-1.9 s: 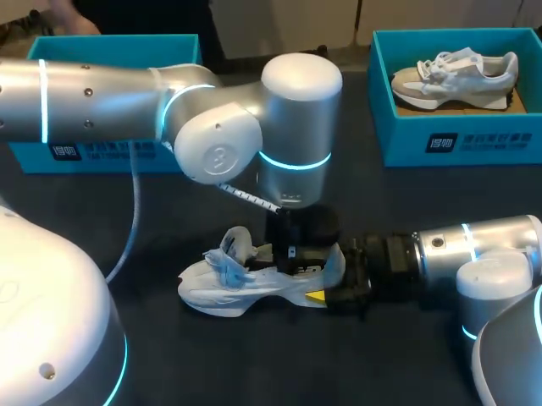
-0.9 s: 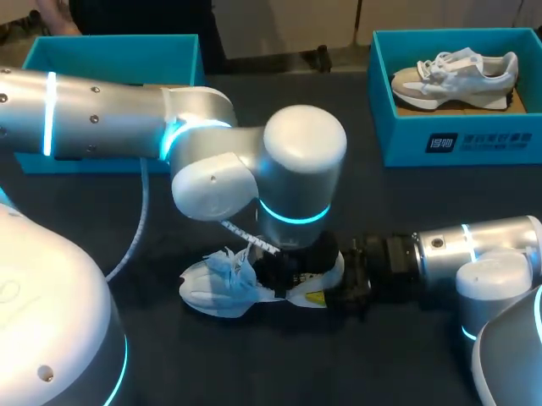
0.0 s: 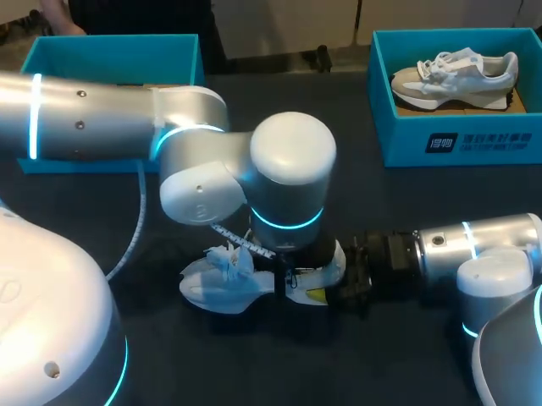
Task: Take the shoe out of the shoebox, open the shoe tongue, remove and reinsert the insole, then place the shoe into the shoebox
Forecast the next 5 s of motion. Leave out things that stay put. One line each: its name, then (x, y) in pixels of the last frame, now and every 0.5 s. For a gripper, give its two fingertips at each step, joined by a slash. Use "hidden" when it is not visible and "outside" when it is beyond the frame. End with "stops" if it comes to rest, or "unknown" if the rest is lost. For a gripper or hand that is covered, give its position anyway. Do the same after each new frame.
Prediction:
robot's left gripper: (276, 278)/(276, 280) (278, 273)/(278, 274) (282, 265)/(282, 266) (295, 261)/(296, 262) (305, 248)/(305, 250) (304, 252)/(305, 253) (292, 246)/(296, 267) (296, 243)/(298, 270) (303, 237)/(303, 272) (304, 226)/(303, 276) (316, 231)/(311, 278)

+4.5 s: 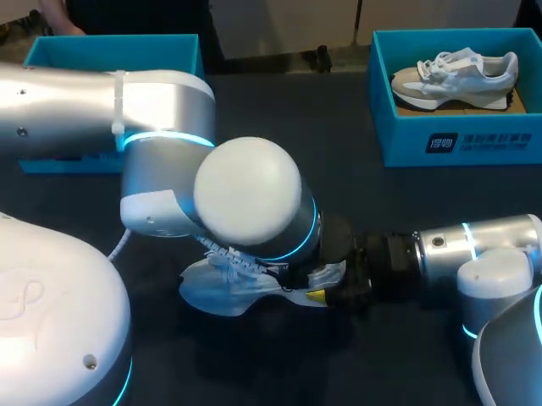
blue insole: hidden hidden hidden hidden hidden hidden hidden (286, 252) (292, 235) (297, 219) (302, 200)
robot's left gripper: (304, 226)/(303, 276) (316, 231)/(311, 278) (317, 234)/(312, 268) (322, 238)/(318, 261) (325, 239)/(320, 259) (321, 245)/(321, 248) (317, 235)/(317, 238) (321, 217)/(322, 220) (332, 186)/(333, 188) (329, 182)/(330, 184) (334, 160)/(335, 162)

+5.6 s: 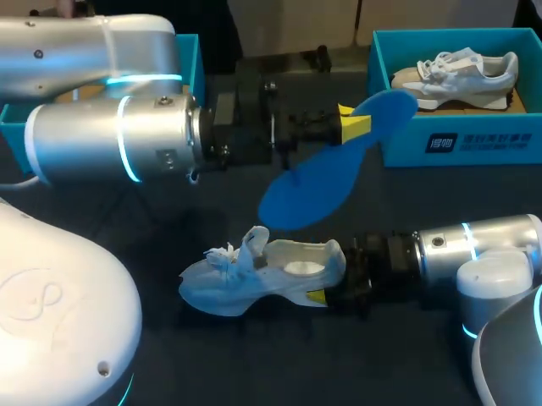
blue insole: (332, 164) (329, 154) (324, 146) (310, 141) (298, 135) (283, 159) (273, 167) (265, 168) (257, 171) (246, 177) (236, 183)
robot's left gripper: (369, 121)/(370, 122) (361, 115)/(360, 117) (349, 97)/(348, 99) (343, 95)/(343, 97) (336, 90)/(336, 92) (324, 121)/(324, 123) (310, 125)/(310, 126) (307, 118)/(308, 119) (302, 119)/(303, 120) (285, 122)/(287, 122) (277, 131)/(279, 132)

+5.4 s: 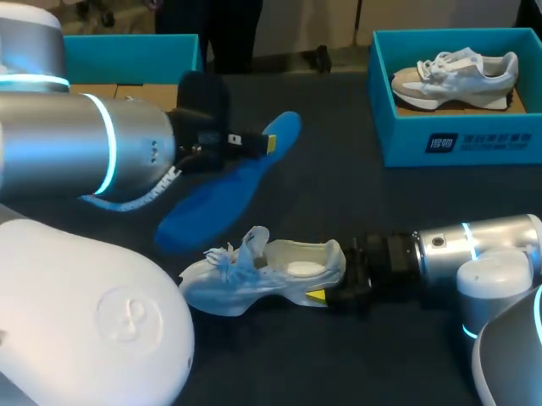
blue insole: (227, 188) (229, 194) (239, 190) (239, 193) (223, 210) (216, 215) (220, 194) (236, 150) (249, 144) (247, 157) (237, 160)
robot's left gripper: (271, 141)/(273, 142) (267, 143)/(269, 143) (281, 136)/(283, 136) (280, 144)/(282, 144) (264, 161)/(266, 161) (264, 183)/(267, 183) (272, 167)/(274, 168) (301, 142)/(302, 143) (315, 136)/(316, 137) (306, 144)/(306, 145) (284, 134)/(284, 135)

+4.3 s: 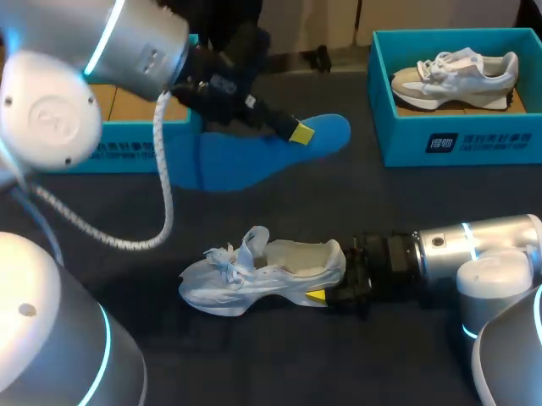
blue insole: (250, 156) (243, 159) (226, 161) (208, 160) (209, 156) (209, 154) (208, 152) (204, 149) stops
robot's left gripper: (308, 137)/(309, 138) (290, 134)/(291, 135) (267, 130)/(267, 131) (249, 126)/(249, 128) (252, 125)/(252, 126) (252, 121)/(252, 122) (251, 118)/(251, 119) (246, 114)/(246, 116) stops
robot's right gripper: (306, 295)/(305, 261) (306, 295)/(305, 261) (306, 295)/(305, 261) (306, 295)/(305, 261) (306, 295)/(305, 261) (310, 296)/(309, 259) (331, 293)/(329, 254) (344, 286)/(341, 247) (342, 276)/(340, 237) (335, 272)/(332, 233) (331, 273)/(329, 235)

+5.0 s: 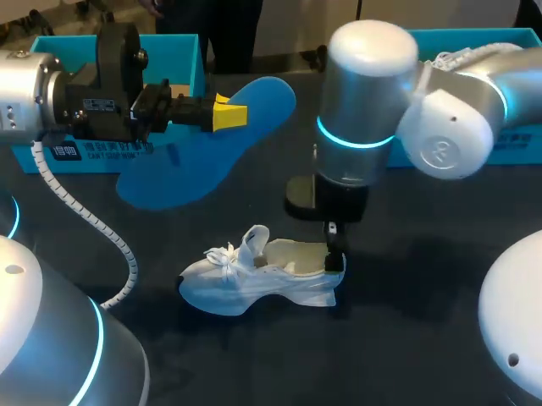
white sneaker: (261, 276) (261, 276) (261, 276) (261, 276) (262, 275) (265, 269) (268, 258) (265, 244) (278, 230) (285, 236) (289, 242)
robot's right gripper: (331, 273)/(329, 235) (320, 262)/(317, 223) (307, 248)/(304, 211) (293, 255)/(292, 219) (293, 258)/(292, 241) (296, 252)/(296, 251) (312, 243)/(312, 242) (300, 234)/(300, 233) (314, 228)/(315, 227) (313, 244)/(315, 243) (314, 253)/(316, 253)

